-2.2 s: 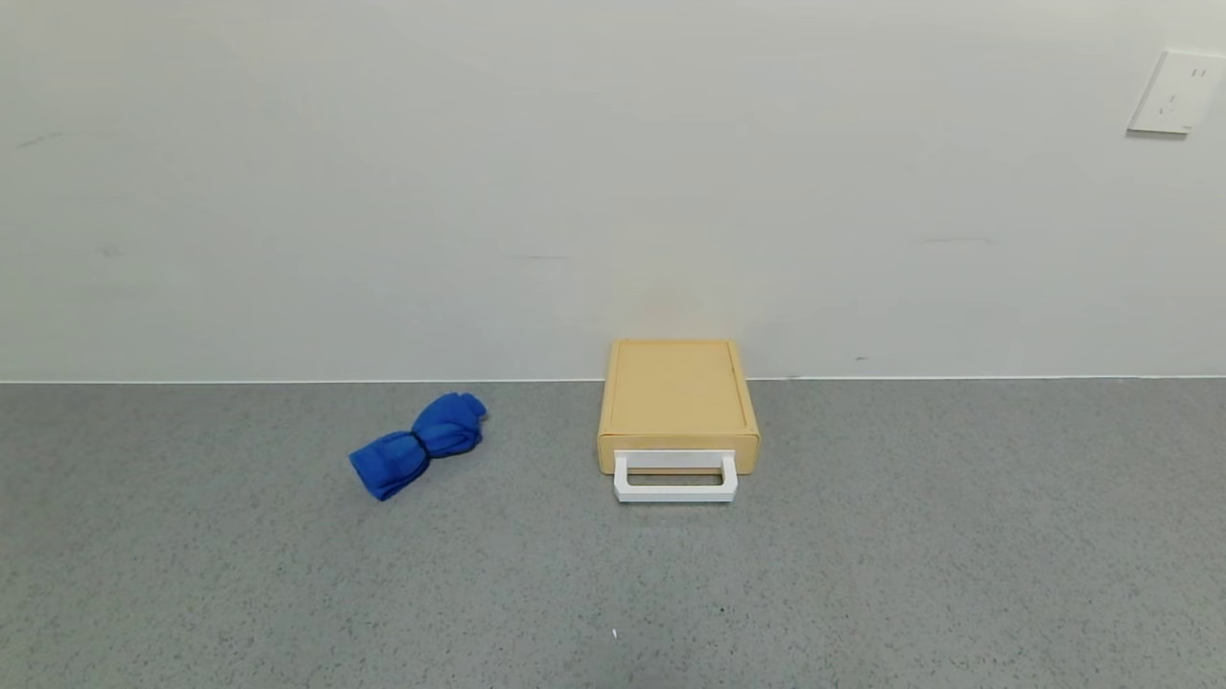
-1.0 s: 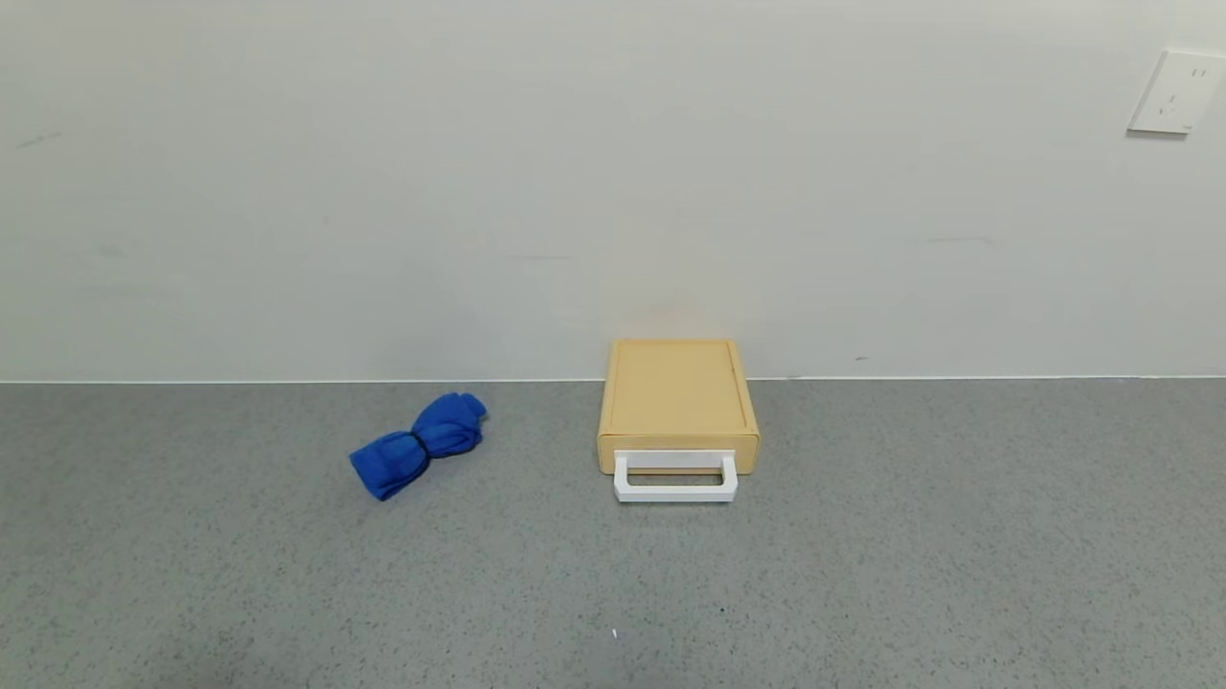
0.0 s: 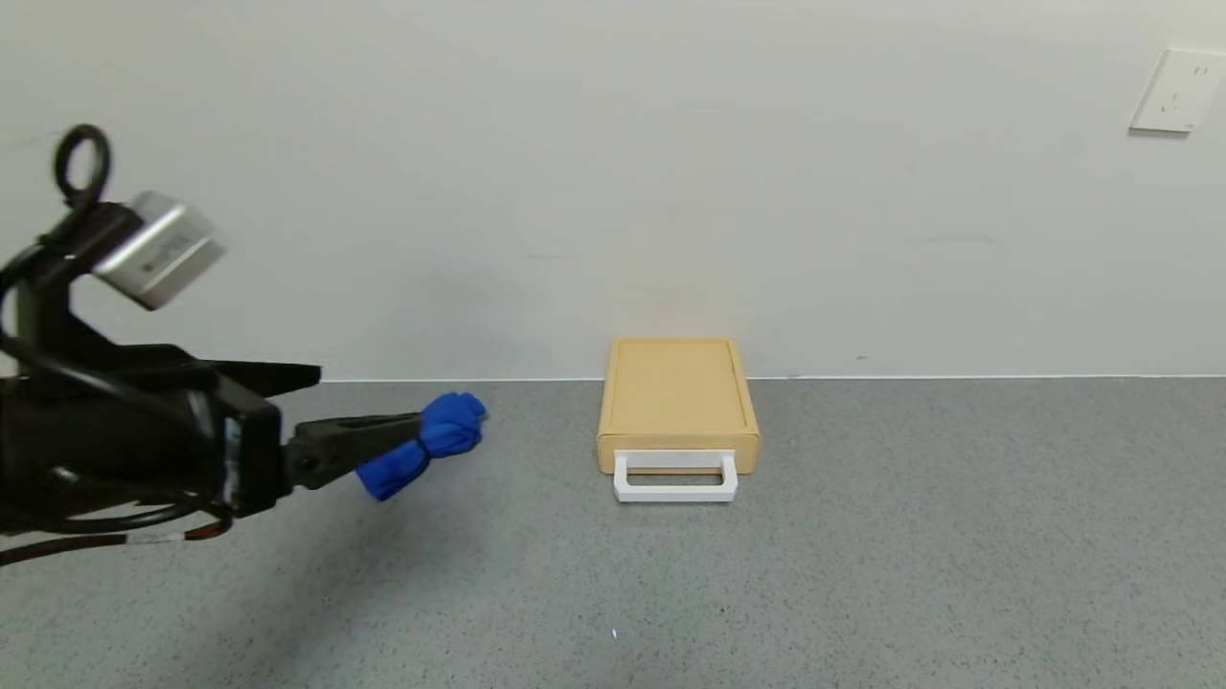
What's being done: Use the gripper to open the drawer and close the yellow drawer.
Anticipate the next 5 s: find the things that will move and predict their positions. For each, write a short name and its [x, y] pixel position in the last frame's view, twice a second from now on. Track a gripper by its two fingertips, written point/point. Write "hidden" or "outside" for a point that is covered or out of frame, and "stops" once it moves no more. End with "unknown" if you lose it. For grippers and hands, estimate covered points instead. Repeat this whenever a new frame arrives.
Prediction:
robot's left gripper: [321, 382]/[415, 428] [510, 410]/[587, 458] [606, 425]/[681, 470] [663, 459]/[718, 480] [700, 474]/[704, 474] [715, 471]/[719, 472] [701, 471]/[705, 471] [693, 473]/[697, 473] [691, 477]/[695, 477] [690, 492]/[694, 492] [690, 509]/[695, 509]

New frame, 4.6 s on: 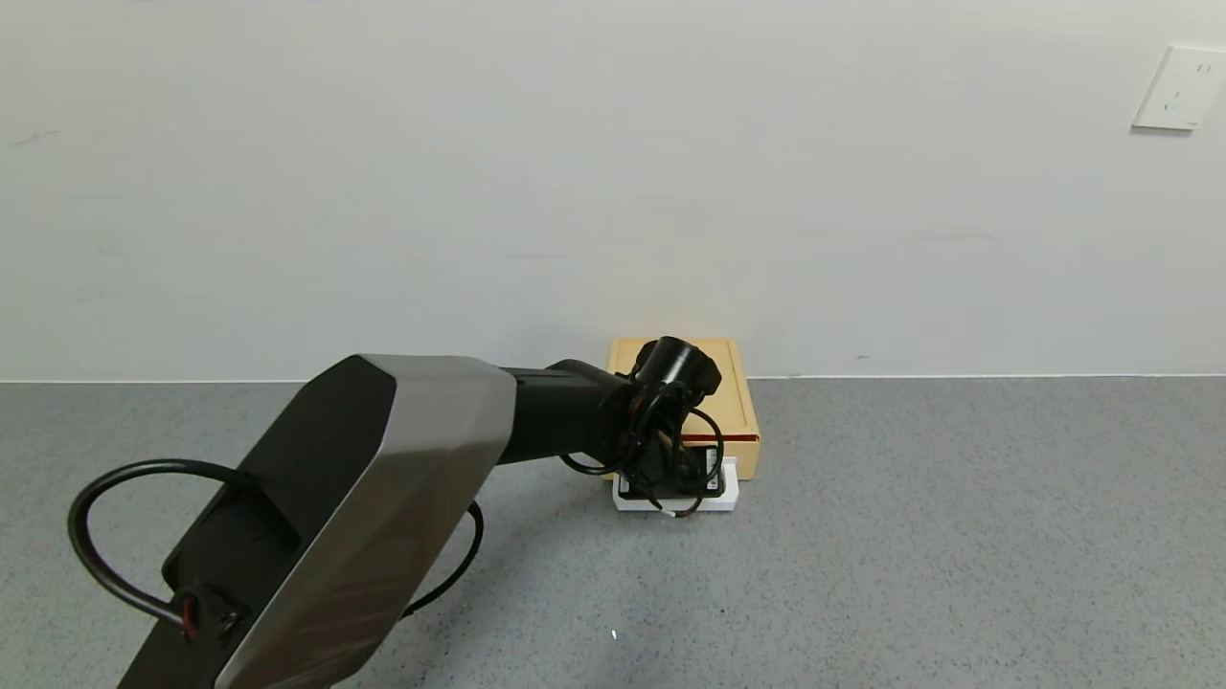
yellow drawer with white handle: [678, 423] [678, 434] [679, 448] [680, 463] [683, 485] [688, 511] [692, 532] stops
robot's left gripper: [691, 496]/[695, 496] [691, 512]/[695, 512] [695, 538]/[699, 538] [695, 559]/[699, 559] [700, 590]/[705, 590] [705, 617]/[711, 617] [709, 643]/[715, 643] [712, 632]/[718, 632] [701, 594]/[707, 593] [633, 521]/[638, 521] [564, 450]/[569, 449]

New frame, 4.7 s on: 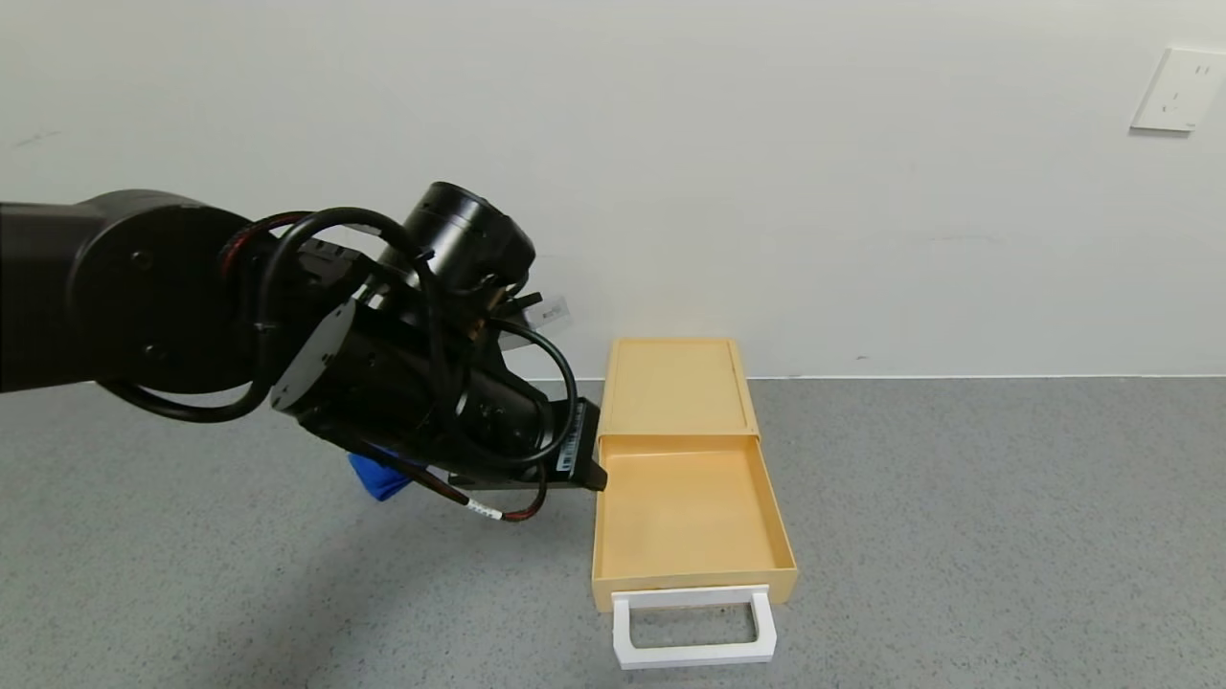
robot's left gripper: [603, 496]/[609, 496] [546, 444]/[550, 444] [537, 437]/[541, 437] [546, 445]/[550, 444] [564, 504]/[570, 502] [637, 561]/[643, 559] [668, 601]/[674, 600] [671, 620]/[677, 619] [669, 619]/[674, 618] [668, 602]/[673, 601] [672, 587]/[677, 586]

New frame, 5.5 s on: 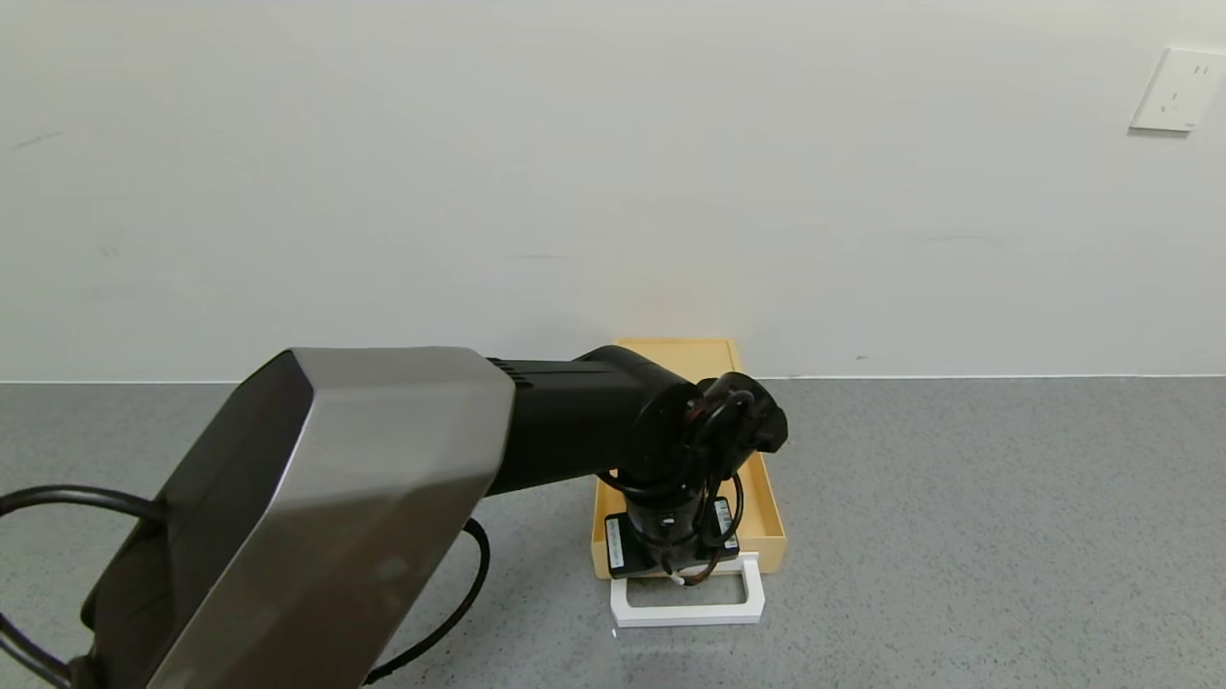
yellow drawer with white handle: [686, 505] [682, 486] [680, 472] [680, 458] [680, 442] [678, 426] stops
robot's left gripper: [669, 564]/[674, 563] [671, 547]/[676, 546] [676, 521]/[681, 521] [677, 501]/[682, 500] [678, 479]/[682, 478] [674, 456]/[678, 456] [674, 450]/[678, 449] [674, 448]/[679, 448] [659, 446]/[663, 445] [612, 412]/[617, 412] [543, 400]/[548, 400]

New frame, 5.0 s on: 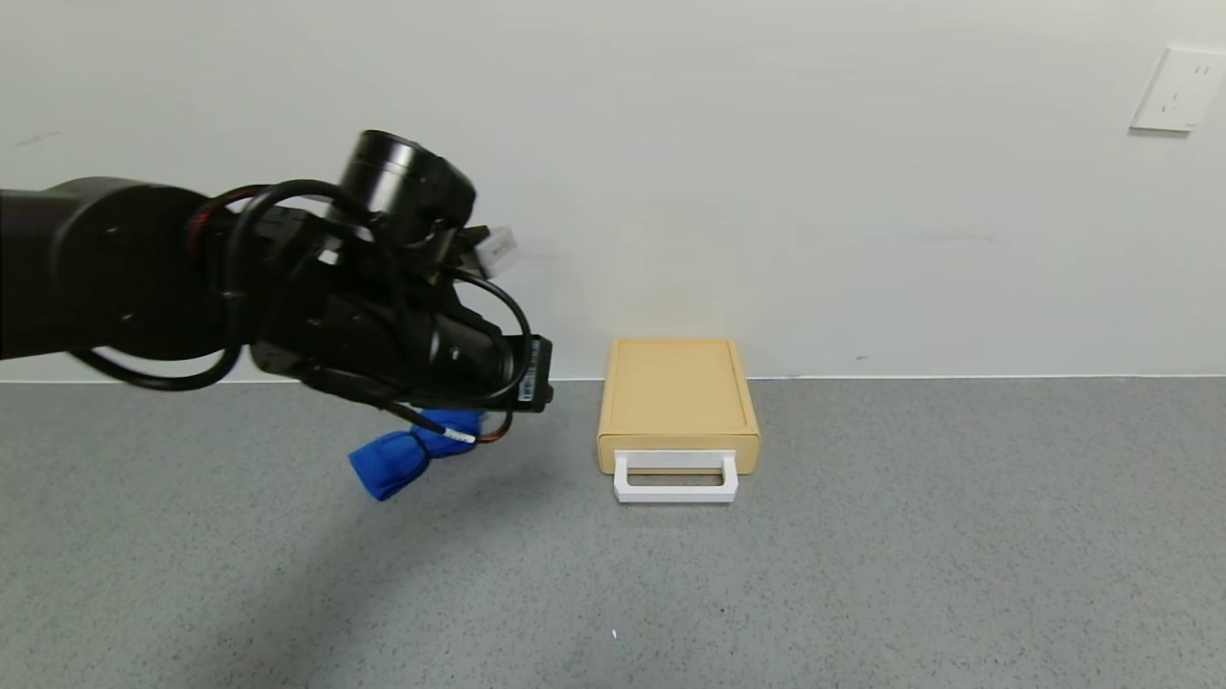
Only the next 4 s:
robot's left gripper: [543, 400]/[548, 400] [454, 439]/[472, 441] [399, 457]/[459, 483] [339, 424]/[420, 470] [167, 443]/[274, 487] outside/[36, 548] outside outside outside

